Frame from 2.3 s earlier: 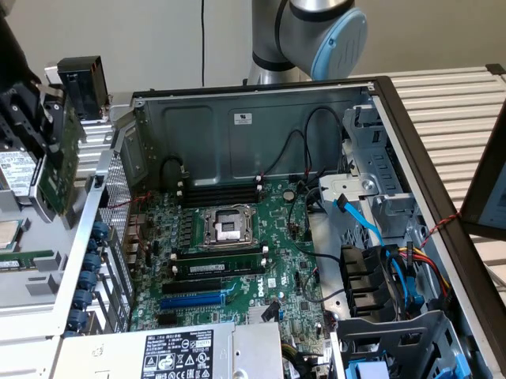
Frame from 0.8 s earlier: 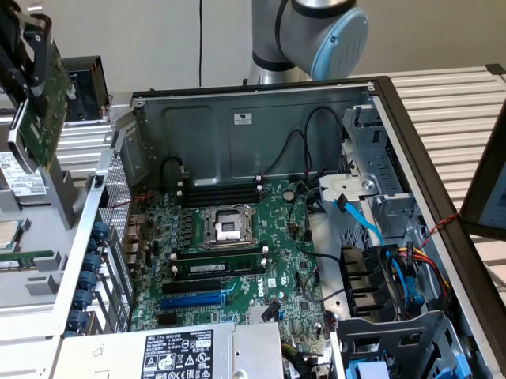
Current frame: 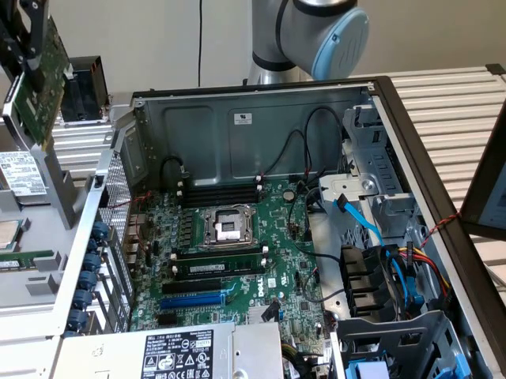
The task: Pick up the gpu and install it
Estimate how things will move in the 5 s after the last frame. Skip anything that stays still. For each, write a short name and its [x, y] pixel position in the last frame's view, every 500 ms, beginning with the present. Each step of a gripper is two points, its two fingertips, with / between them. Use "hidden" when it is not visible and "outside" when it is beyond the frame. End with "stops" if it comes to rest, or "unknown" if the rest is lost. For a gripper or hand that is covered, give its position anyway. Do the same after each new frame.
green graphics card with black fan: [36, 82] [43, 72] [49, 63] [54, 57] [59, 53] [67, 50] [82, 48] [96, 49] [104, 51] [111, 54] [118, 58]
black two-finger gripper: [24, 90]/[39, 88] [31, 80]/[45, 78] [38, 70]/[52, 68] [44, 61]/[59, 58] [49, 55]/[63, 52] [58, 50]/[71, 48] [74, 46]/[88, 44] [88, 46]/[101, 44] [96, 46]/[110, 44] [103, 50]/[117, 48] [108, 55]/[124, 53]

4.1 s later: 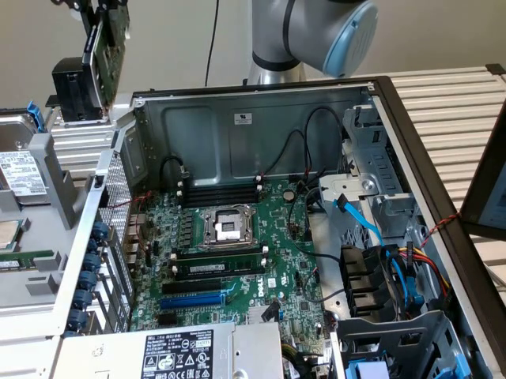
green graphics card with black fan: [106, 51] [113, 55] [119, 59] [128, 62] [139, 62] [151, 62] [162, 62] [174, 62] [187, 61] [200, 60] [213, 59]
black two-finger gripper: [98, 47]/[111, 44] [104, 51]/[118, 49] [110, 56]/[125, 54] [118, 58]/[134, 57] [129, 58]/[145, 57] [141, 58]/[157, 57] [153, 58]/[169, 57] [164, 58]/[181, 57] [177, 57]/[195, 56] [190, 56]/[208, 55] [204, 55]/[222, 55]

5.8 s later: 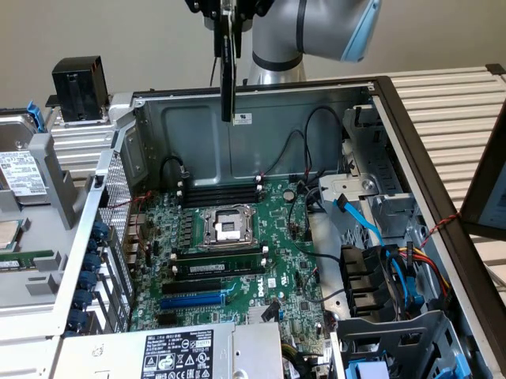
green graphics card with black fan: [228, 61] [235, 62] [239, 62] [239, 63] [240, 63] [240, 63] [239, 64] [237, 64] [234, 64] [230, 64] [226, 65]
black two-finger gripper: [218, 57]/[238, 57] [225, 58]/[244, 58] [229, 59]/[249, 59] [230, 60]/[249, 60] [230, 61]/[250, 61] [230, 62]/[251, 62] [229, 63]/[250, 62] [227, 65]/[248, 62] [224, 67]/[244, 64] [222, 69]/[241, 65] [219, 72]/[237, 67]

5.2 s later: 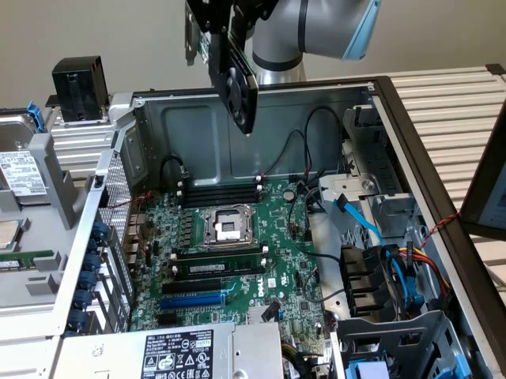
green graphics card with black fan: [225, 65] [222, 65] [219, 66] [216, 66] [215, 67] [217, 67] [219, 69] [221, 70] [221, 73] [222, 77] [222, 83]
black two-finger gripper: [217, 73]/[236, 67] [216, 74]/[234, 68] [215, 76]/[232, 69] [214, 78]/[230, 70] [215, 80]/[230, 71] [219, 82]/[232, 72] [222, 83]/[234, 73] [225, 84]/[235, 75] [227, 86]/[235, 76] [229, 89]/[237, 78] [231, 94]/[237, 83]

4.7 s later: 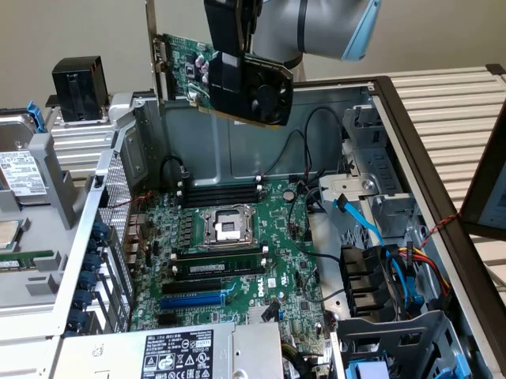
green graphics card with black fan: [222, 78] [222, 85] [222, 92] [221, 98] [218, 102] [215, 107] [212, 111] [209, 112] [205, 112] [202, 113] [198, 114]
black two-finger gripper: [230, 90]/[237, 79] [232, 97]/[237, 85] [233, 102]/[237, 90] [233, 107]/[236, 95] [231, 110]/[233, 98] [229, 114]/[230, 102] [226, 117]/[227, 105] [223, 118]/[223, 106] [220, 117]/[220, 105] [217, 118]/[216, 106] [213, 119]/[212, 107]

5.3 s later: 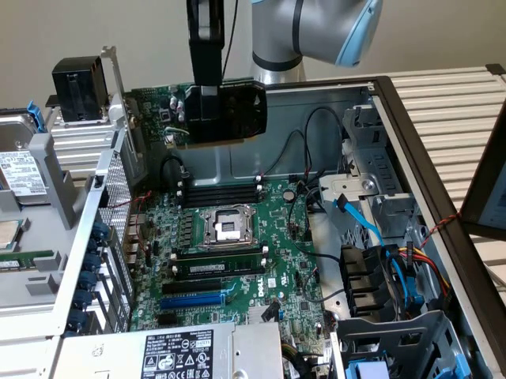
green graphics card with black fan: [195, 115] [194, 118] [193, 121] [192, 123] [191, 126] [189, 129] [188, 133] [186, 137] [184, 141] [184, 148] [183, 152]
black two-finger gripper: [210, 119]/[210, 107] [209, 122]/[208, 110] [208, 124]/[207, 112] [208, 126]/[206, 114] [207, 129]/[205, 116] [205, 132]/[203, 120] [202, 137]/[201, 124] [200, 142]/[199, 129] [197, 147]/[197, 134] [196, 155]/[196, 142] [195, 159]/[195, 147]

